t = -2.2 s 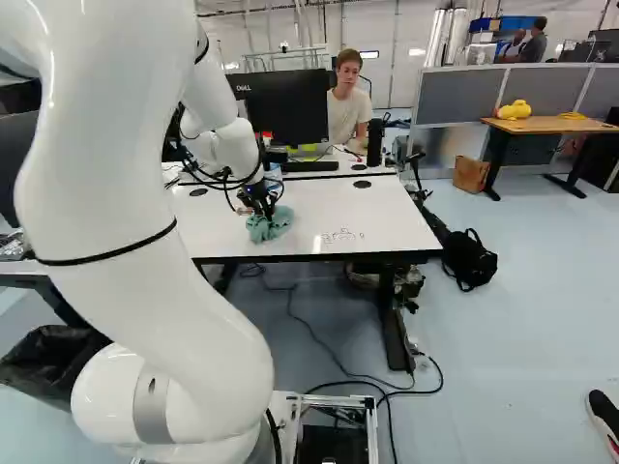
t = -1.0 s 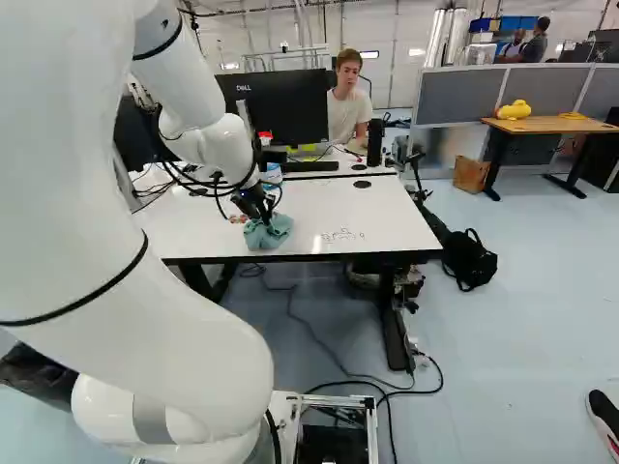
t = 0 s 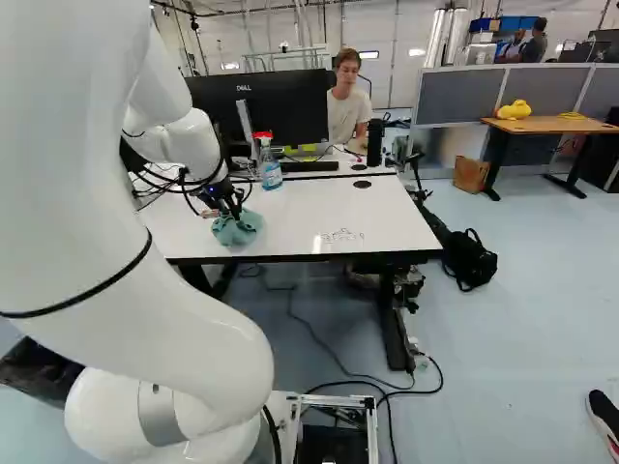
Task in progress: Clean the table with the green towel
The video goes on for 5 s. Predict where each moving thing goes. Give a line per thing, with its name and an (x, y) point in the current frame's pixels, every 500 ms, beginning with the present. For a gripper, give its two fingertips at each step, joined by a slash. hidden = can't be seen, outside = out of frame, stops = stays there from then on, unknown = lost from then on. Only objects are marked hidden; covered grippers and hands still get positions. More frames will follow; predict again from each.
green towel: (238, 227) (241, 224) (244, 220) (247, 217) (262, 214) (279, 213) (295, 213) (312, 213) (327, 213) (343, 214) (354, 215)
robot's right gripper: (236, 222)/(242, 222) (234, 222)/(240, 222) (235, 221)/(240, 221) (246, 211)/(252, 211) (262, 209)/(267, 209) (278, 208)/(283, 208) (294, 207)/(299, 208) (310, 207)/(315, 208) (326, 207)/(331, 208) (342, 207)/(347, 209) (355, 209)/(359, 211)

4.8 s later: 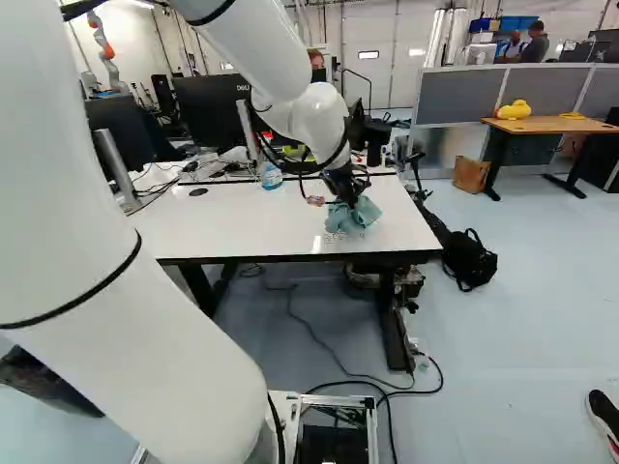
green towel: (352, 215) (356, 216) (356, 218) (355, 226) (355, 231) (356, 233) (358, 234) (359, 235) (358, 230) (345, 230) (332, 232)
robot's right gripper: (352, 209)/(357, 211) (356, 209)/(360, 211) (355, 210)/(360, 212) (355, 220)/(360, 222) (354, 229)/(359, 231) (351, 234)/(355, 236) (348, 239)/(352, 241) (362, 236)/(367, 239) (358, 229)/(363, 231) (343, 229)/(348, 231) (328, 231)/(333, 233)

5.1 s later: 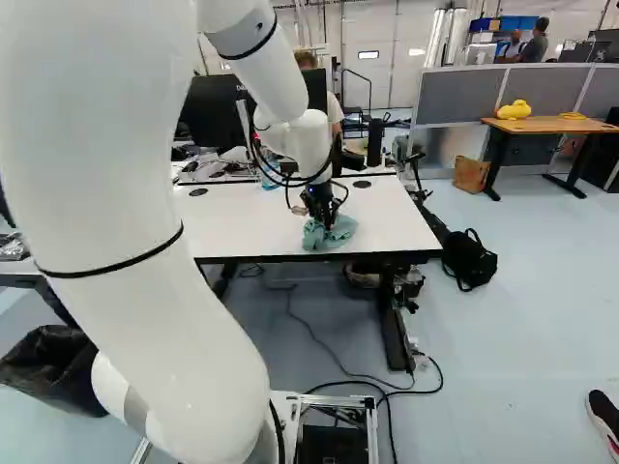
green towel: (329, 232) (330, 239) (343, 241) (357, 237) (359, 231) (350, 228) (338, 233) (334, 241) (344, 244) (353, 240) (354, 231)
robot's right gripper: (326, 233)/(331, 235) (327, 241)/(332, 243) (343, 241)/(348, 243) (360, 238)/(364, 241) (360, 230)/(365, 232) (348, 228)/(352, 229) (335, 234)/(340, 235) (329, 242)/(334, 245) (344, 243)/(349, 246) (358, 240)/(363, 242) (351, 231)/(356, 233)

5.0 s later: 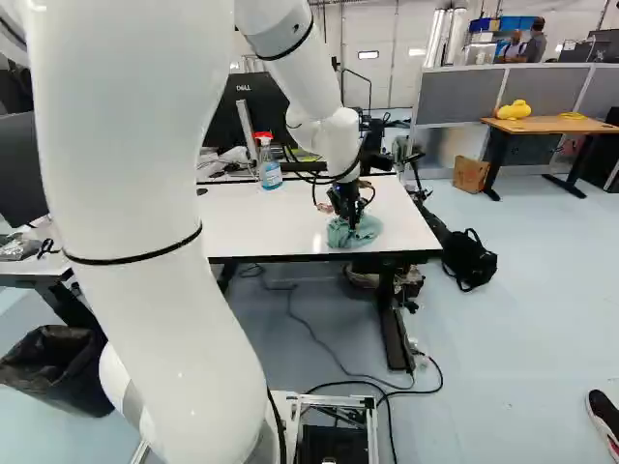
green towel: (354, 231) (349, 229) (334, 224) (317, 228) (306, 232) (304, 233) (298, 223) (286, 211) (273, 206) (259, 204) (256, 217)
robot's right gripper: (351, 231)/(355, 233) (347, 226)/(352, 228) (332, 219)/(337, 221) (316, 222)/(320, 224) (302, 227)/(307, 229) (302, 227)/(307, 229) (296, 217)/(301, 218) (285, 204)/(290, 204) (272, 201)/(277, 201) (258, 199)/(263, 199) (244, 196)/(269, 198)

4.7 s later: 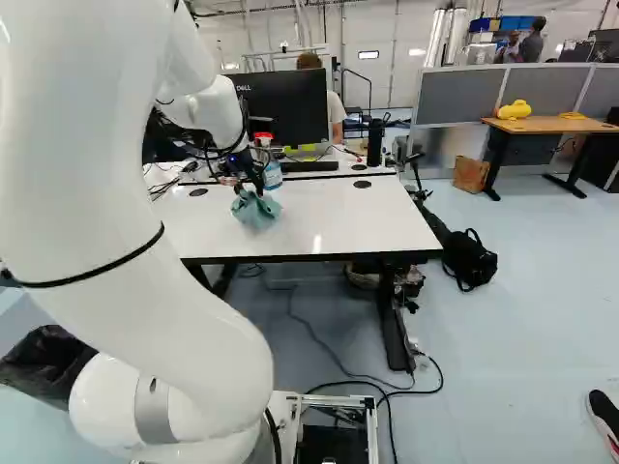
green towel: (256, 210) (256, 221) (255, 227) stops
robot's right gripper: (253, 198)/(261, 199) (237, 194)/(274, 197) (245, 193)/(284, 197) (260, 192)/(298, 197) (275, 191)/(313, 198) (290, 190)/(328, 199) (290, 191)/(328, 200) (290, 194)/(328, 202) (289, 198)/(327, 205) (287, 203)/(325, 209) (281, 210)/(321, 213)

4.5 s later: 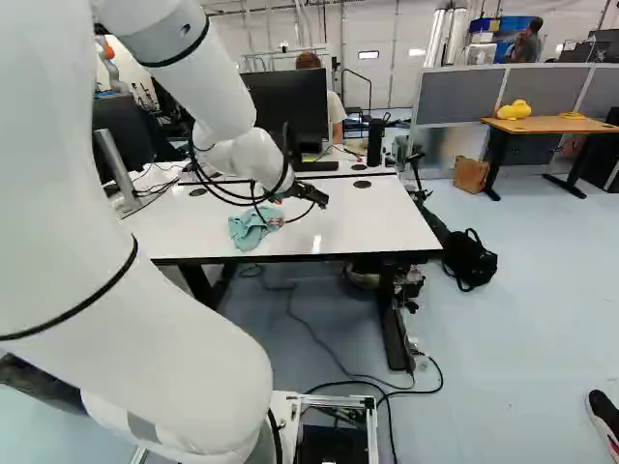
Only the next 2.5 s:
robot's right gripper: (287, 203)/(325, 209) (281, 210)/(321, 213) (274, 215)/(315, 217) (269, 219)/(311, 220) (265, 222)/(308, 222) (264, 222)/(307, 222)

